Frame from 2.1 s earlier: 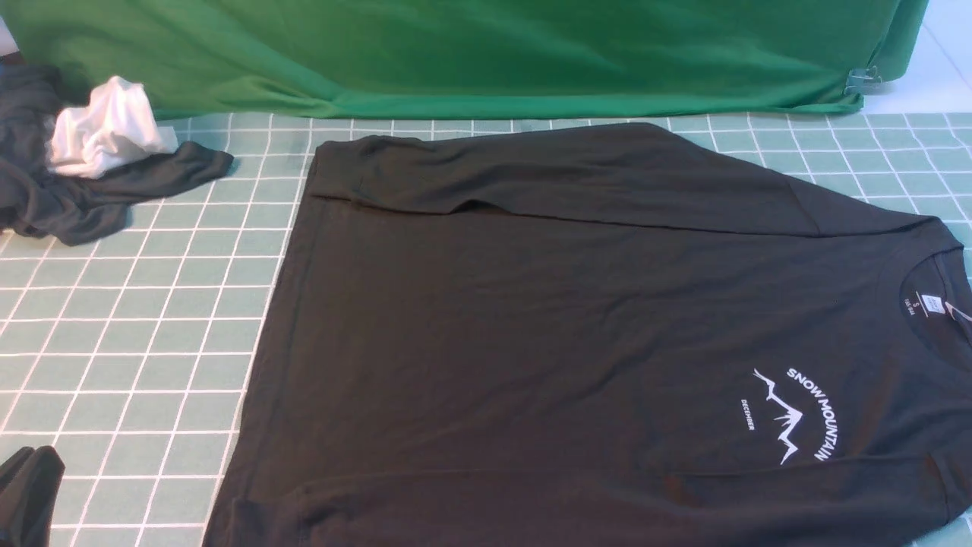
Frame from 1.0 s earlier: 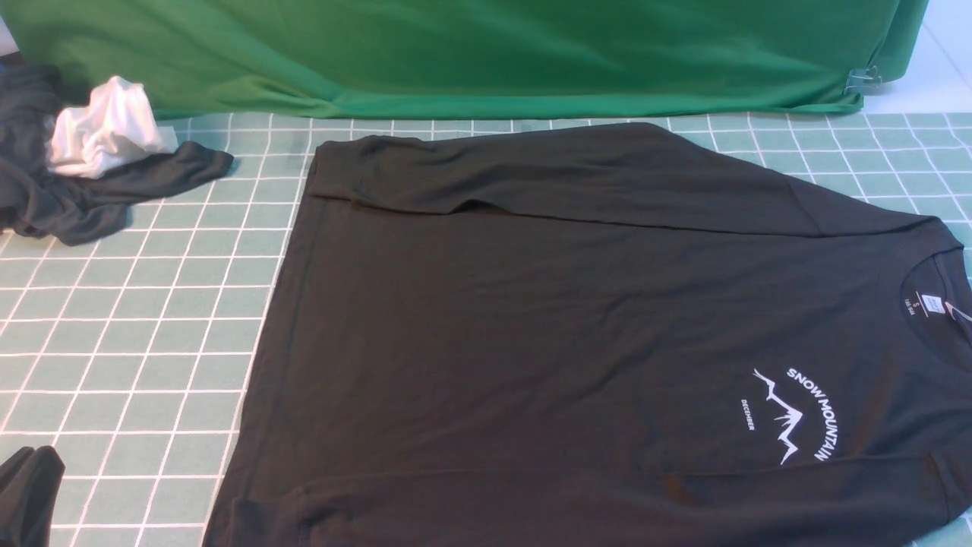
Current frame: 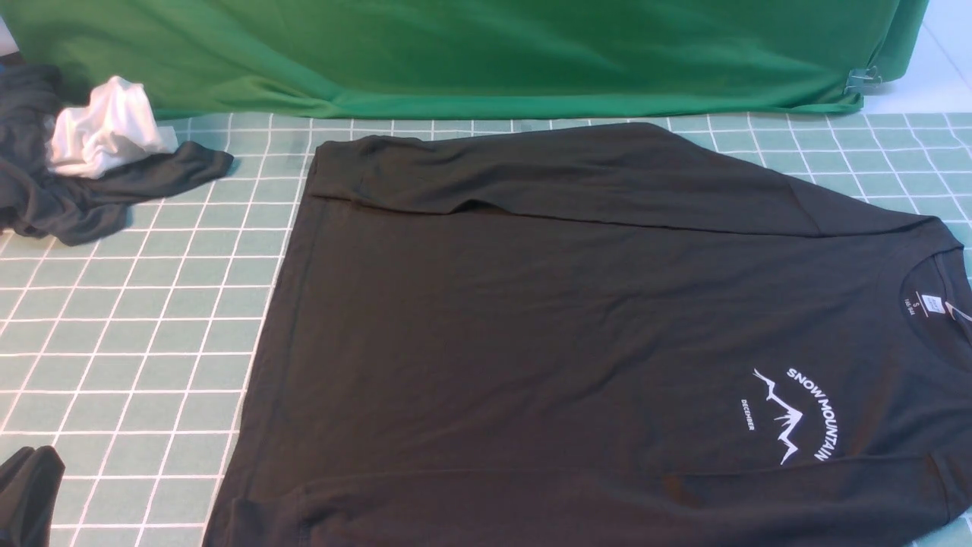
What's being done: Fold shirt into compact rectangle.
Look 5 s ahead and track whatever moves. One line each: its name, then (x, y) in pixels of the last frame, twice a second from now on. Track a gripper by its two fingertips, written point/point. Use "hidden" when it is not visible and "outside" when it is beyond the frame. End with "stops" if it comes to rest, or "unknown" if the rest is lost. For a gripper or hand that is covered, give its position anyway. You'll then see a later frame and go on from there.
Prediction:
robot's left gripper: (30, 467)/(33, 467) (14, 447)/(17, 447) (54, 435)/(53, 433) (25, 339)/(25, 337) (203, 512)/(206, 512) (228, 542)/(251, 540) (211, 494)/(275, 492) (221, 502)/(284, 500) (239, 524)/(300, 517) (247, 529)/(279, 527) (254, 483)/(255, 483)

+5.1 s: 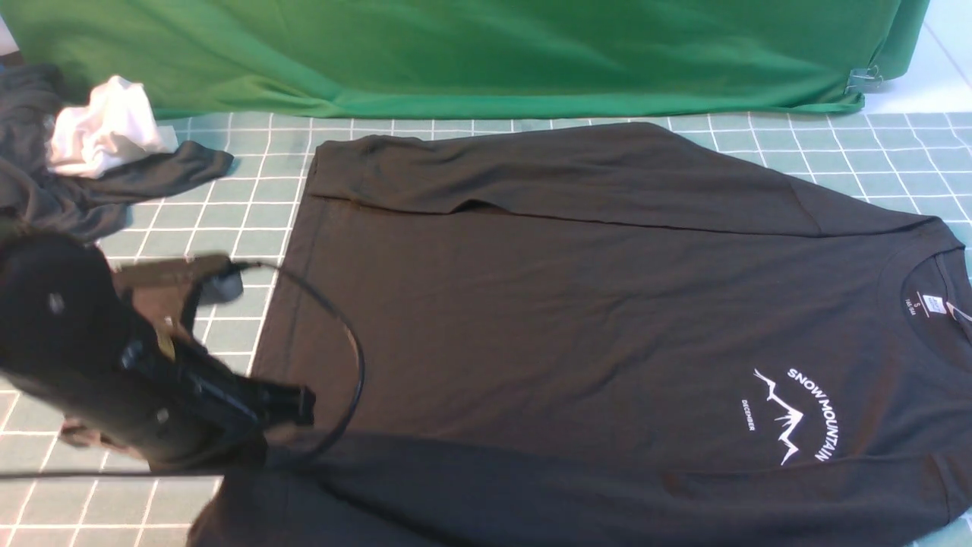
black long-sleeve shirt: (589, 351) (565, 337) (565, 334) (565, 334) (565, 334) (565, 334) (565, 334) (565, 334) (561, 339) stops
robot's left gripper: (251, 460)/(253, 460) (232, 255)/(234, 255) (287, 249)/(289, 249) (214, 173)/(253, 164) (335, 203)/(374, 177) (347, 208)/(374, 185) (343, 192)/(368, 169) (353, 180)/(354, 179) (297, 120)/(297, 119) (271, 332)/(279, 330) (165, 296)/(232, 286)

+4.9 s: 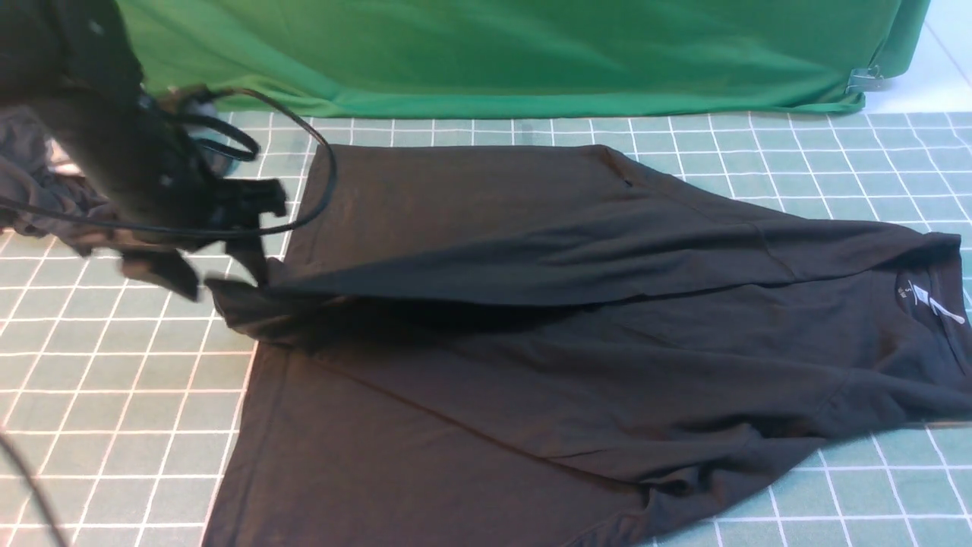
black long-sleeve shirt: (559, 343) (559, 343) (559, 343) (559, 343) (557, 343) (556, 343) (556, 342) (583, 384) (585, 393) stops
robot's left gripper: (209, 290)/(261, 280) (164, 425)/(235, 409) outside outside (202, 523)/(204, 523) (188, 530)/(190, 530) (189, 523)/(190, 523) outside outside outside outside
robot's right gripper: outside outside outside outside (777, 503)/(807, 457) (700, 537)/(712, 471) (701, 510)/(702, 500) outside outside outside outside

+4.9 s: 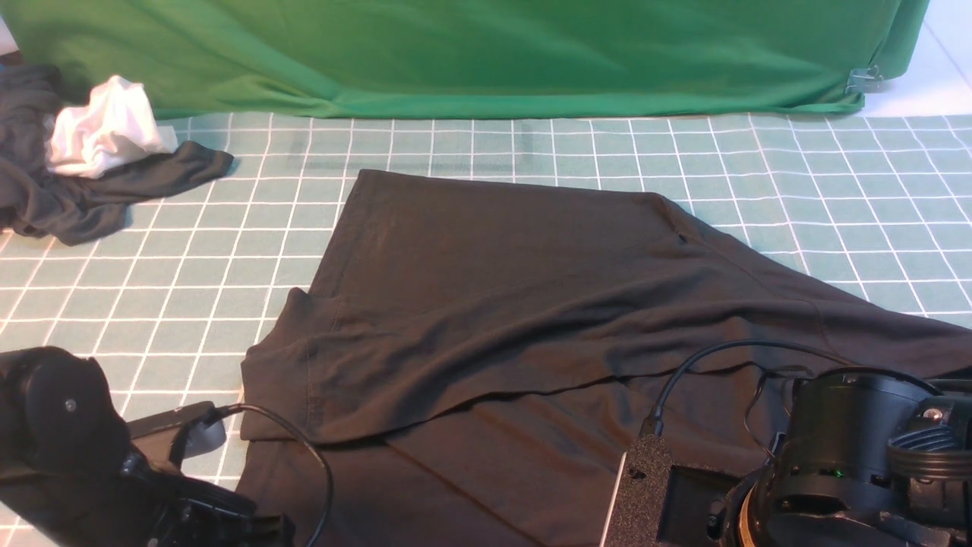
black long-sleeve shirt: (585, 395) (583, 400) (588, 388) (611, 352) (619, 312) (614, 291) stops
robot's left gripper: outside outside outside (279, 377)/(281, 377) (363, 212)/(364, 211) (362, 194)/(365, 193) (309, 53)/(343, 38) (318, 102)/(349, 91) (329, 108)/(355, 98) stops
robot's right gripper: outside outside outside (755, 399)/(760, 394) (754, 275)/(759, 272) (694, 243)/(706, 236) (714, 173)/(725, 166) (642, 270)/(642, 270) (702, 140)/(704, 139) outside (970, 366)/outside

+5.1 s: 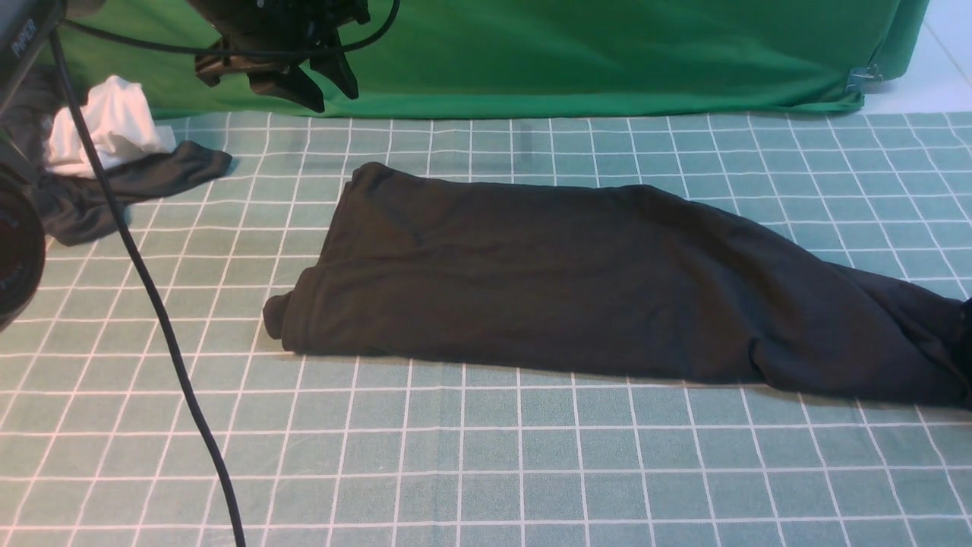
black long-sleeve shirt: (611, 286) (624, 287) (661, 289) (622, 279) (572, 285) (562, 286) (562, 286) (565, 288) (573, 292) (578, 294) (584, 295)
robot's left gripper: (328, 102)/(354, 92) (321, 103)/(347, 94) (313, 104)/(340, 96) (307, 104)/(334, 98) (308, 104)/(335, 98) (320, 103)/(346, 96) (323, 315)/(353, 310) (355, 349)/(389, 346) (334, 348)/(371, 345) (319, 339)/(360, 333) (315, 337)/(356, 331)
robot's right gripper: (963, 375)/outside outside outside (782, 84)/(785, 85) (424, 200)/(433, 200) (442, 164)/(505, 163) (688, 222)/(757, 220) (674, 370)/(738, 371) (713, 375)/(718, 374) (750, 369)/(766, 362) (795, 318)/(841, 304)

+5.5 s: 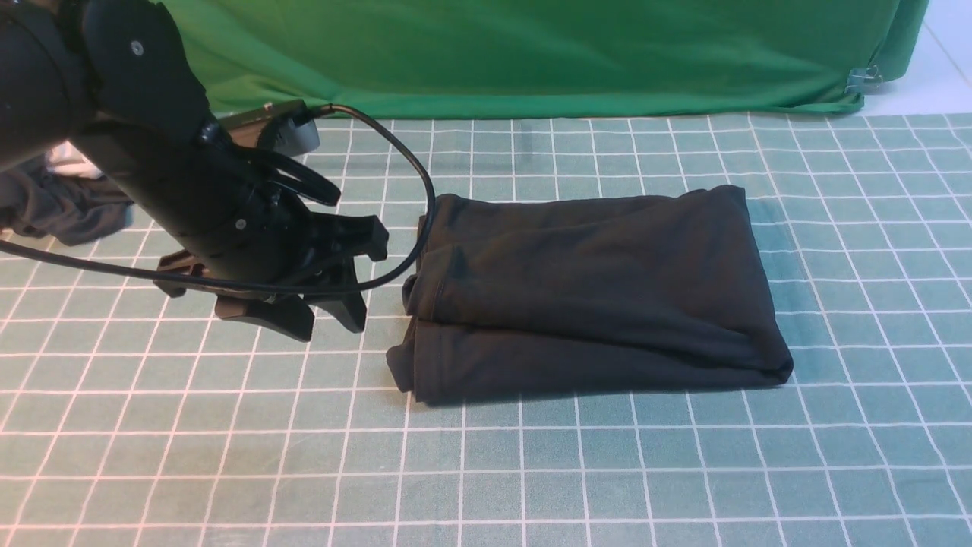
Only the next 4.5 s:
robot's left gripper: (318, 328)/(359, 321) (323, 308)/(361, 303) (354, 282)/(355, 282) (356, 272)/(357, 272) (356, 261)/(358, 260) (358, 251)/(360, 251) (354, 247)/(355, 247) (353, 247)/(354, 246) (347, 264)/(349, 264) (296, 224)/(298, 224)

